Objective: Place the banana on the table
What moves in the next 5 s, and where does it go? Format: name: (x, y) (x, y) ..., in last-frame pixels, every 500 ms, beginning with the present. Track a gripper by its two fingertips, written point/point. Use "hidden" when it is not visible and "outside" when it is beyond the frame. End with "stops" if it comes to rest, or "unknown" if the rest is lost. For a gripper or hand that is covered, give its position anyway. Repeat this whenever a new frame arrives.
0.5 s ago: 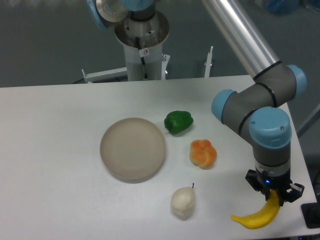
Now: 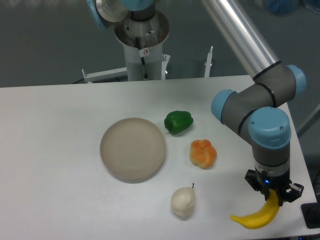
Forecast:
yellow banana: (261, 216) (260, 197) (259, 178) (256, 163) (250, 150) (243, 138) (237, 131) (233, 131) stops
gripper: (281, 202)/(270, 198) (280, 200)/(268, 196) (279, 172)/(268, 168) (276, 148)/(267, 144) (272, 135)/(263, 131) (264, 127)/(258, 122) (252, 128)/(246, 123) (248, 127)/(241, 123) (246, 127)/(239, 123) (246, 128)/(238, 123) (252, 130)/(238, 121)

